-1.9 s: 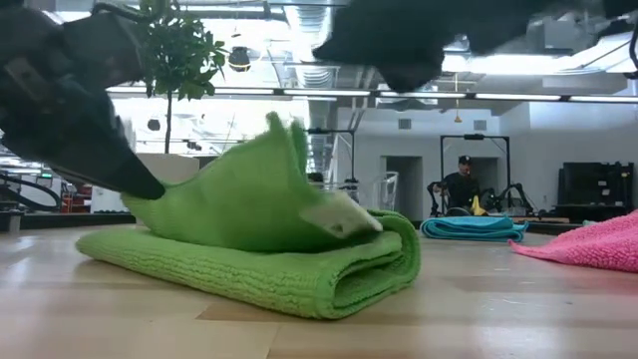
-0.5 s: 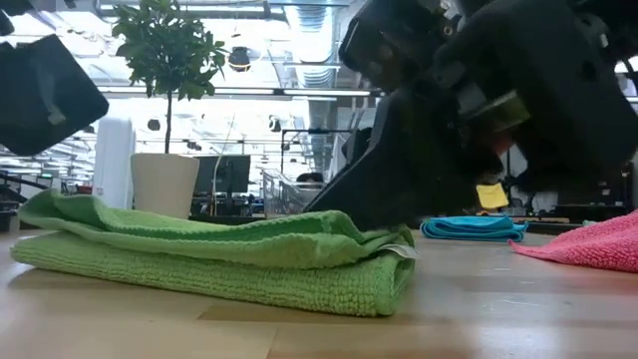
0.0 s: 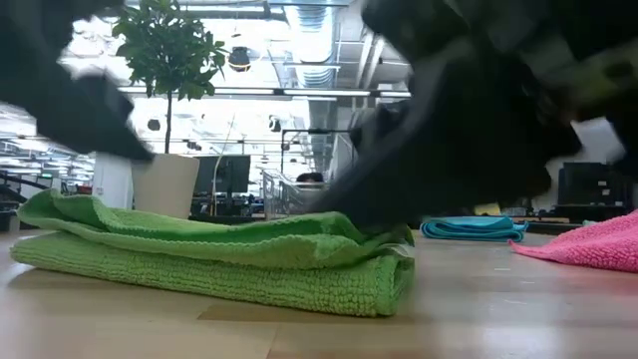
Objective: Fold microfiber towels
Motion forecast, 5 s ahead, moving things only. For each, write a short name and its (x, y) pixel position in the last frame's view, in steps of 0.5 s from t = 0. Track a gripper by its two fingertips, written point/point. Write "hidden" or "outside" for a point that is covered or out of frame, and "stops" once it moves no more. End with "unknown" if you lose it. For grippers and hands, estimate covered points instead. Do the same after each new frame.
green microfiber towel: (227, 256) (254, 266) (250, 261) (274, 264) (344, 241) (352, 240) (347, 240) (343, 240) (338, 240) (408, 220) (477, 199)
robot's left gripper: (147, 163)/(106, 139) (116, 259)/(86, 257) (170, 162)/(157, 146) (183, 269)/(180, 272) (249, 250)/(255, 250) (269, 143)/(276, 120) (244, 167)/(267, 133) (238, 202)/(262, 170) (243, 208)/(268, 178) stops
robot's right gripper: (326, 235)/(310, 232) (407, 278)/(384, 273) (312, 157)/(310, 162) (339, 274)/(336, 268) (388, 239)/(386, 237) (429, 100)/(427, 113) (434, 194)/(453, 211) (418, 241)/(445, 260) (427, 264)/(429, 265) (495, 184)/(495, 185) (489, 159)/(489, 160)

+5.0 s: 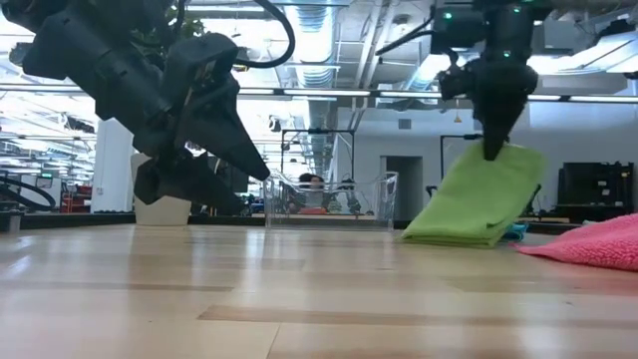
green microfiber towel: (477, 199) (474, 202) (471, 204) (468, 205) (465, 211) (464, 214) (464, 214) (464, 214) (464, 214) hidden hidden
robot's left gripper: (242, 209)/(265, 180) (236, 215)/(258, 188) (234, 216)/(257, 193) (233, 217)/(255, 195) (233, 218)/(255, 195) (265, 186)/(283, 153) (343, 107)/(356, 65) (521, 152)/(552, 126) (523, 235)/(554, 236) (514, 253)/(529, 255) (500, 248)/(500, 248)
robot's right gripper: (489, 159)/(489, 160) (478, 145)/(477, 145) (478, 186)/(477, 186) (465, 190)/(463, 188) (461, 192)/(452, 186) (541, 128)/(538, 138) outside outside outside outside outside

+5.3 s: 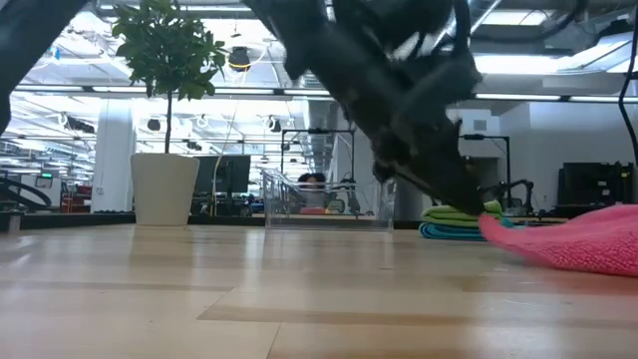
pink microfiber towel: (588, 242) (517, 243) (461, 244) (461, 244) (461, 246) (461, 250) (469, 244) (478, 174) (455, 136) (410, 140) (385, 137)
robot's left gripper: (479, 211)/(479, 211) (350, 176)/(350, 176) (257, 112)/(257, 112) (286, 124)/(286, 124) (288, 131)/(288, 131) (289, 133)/(289, 133) (287, 132)/(287, 132) (272, 74)/(272, 74) outside (275, 48)/(275, 48) (241, 42)/(241, 42)
robot's right gripper: outside outside outside/(636, 108) (551, 91)/(495, 120) (414, 215)/(387, 206) (369, 247)/(356, 233) (378, 287)/(374, 282) outside outside (419, 4)/(419, 4) (421, 1)/(421, 1)

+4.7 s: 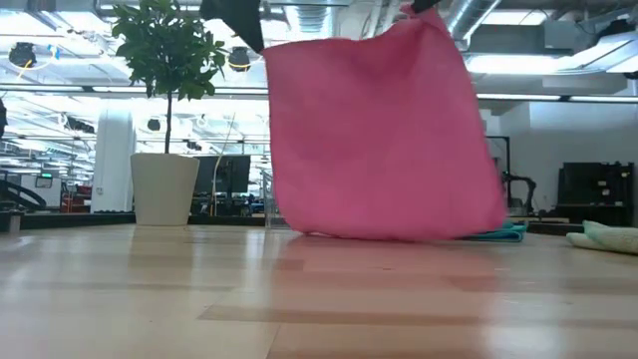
pink microfiber towel: (382, 138) (388, 137) (409, 172) (417, 201) (414, 216) (411, 223) (415, 238) (417, 242) stops
robot's left gripper: (260, 52)/(260, 52) (227, 37)/(227, 37) (234, 66)/(234, 66) (260, 129)/(260, 129) (248, 130)/(248, 130) (245, 173)/(245, 173) (252, 171)/(257, 169) (276, 169)/(281, 155) (263, 196)/(265, 192) (261, 232)/(261, 232) (261, 235)/(261, 235)
robot's right gripper: (415, 11)/(415, 11) outside (501, 87)/(500, 87) (516, 141)/(516, 139) (502, 173)/(501, 171) (510, 202)/(508, 196) (531, 188)/(528, 166) (520, 141)/(522, 143) (501, 214)/(506, 212) (504, 217)/(505, 217) (525, 212)/(525, 212)

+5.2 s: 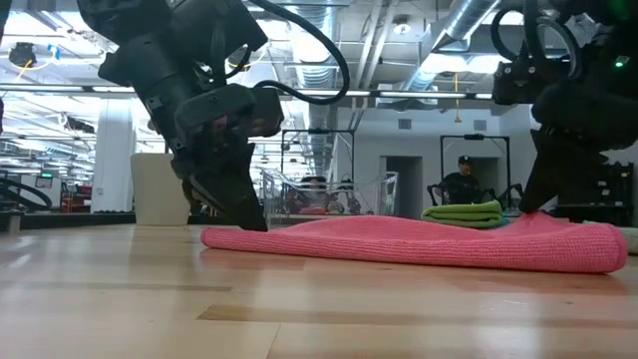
robot's left gripper: (261, 236)/(261, 236) (260, 236)/(260, 236) (250, 239)/(250, 239) (224, 246)/(224, 246) (246, 221)/(246, 221) (288, 191)/(293, 190) (286, 206)/(285, 206) (286, 235)/(284, 237) (297, 225)/(297, 225) (299, 219)/(299, 219) (293, 209)/(293, 209)
robot's right gripper: (526, 210)/(526, 210) (537, 212)/(538, 211) (494, 116)/(498, 131) (503, 260)/(503, 260) (499, 87)/(492, 111) (496, 83)/(491, 107) (499, 85)/(494, 108) (500, 92)/(495, 113) (501, 92)/(496, 112) (516, 92)/(508, 112) (518, 93)/(510, 113)

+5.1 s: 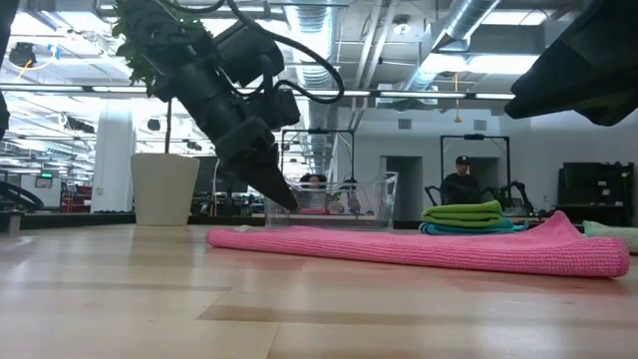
pink microfiber towel: (426, 248) (426, 248) (426, 248) (426, 248) (426, 248) (424, 247) (421, 246) (417, 244) (402, 243) (377, 241) (360, 240)
robot's left gripper: (293, 209)/(293, 209) (297, 215)/(296, 216) (305, 219)/(305, 220) (302, 229)/(302, 230) (302, 228)/(302, 229) (309, 223)/(309, 223) (306, 240)/(307, 242) (309, 233)/(309, 233) (294, 205)/(294, 205) (275, 212)/(275, 212) (256, 204)/(256, 204)
robot's right gripper: (518, 93)/(510, 113) (520, 93)/(512, 113) (520, 93)/(512, 114) (533, 89)/(523, 111) (533, 89)/(523, 111) (538, 89)/(527, 113) (540, 94)/(529, 117) (541, 94)/(530, 117) (543, 95)/(532, 118) (488, 139)/(489, 155) (435, 180)/(443, 187)

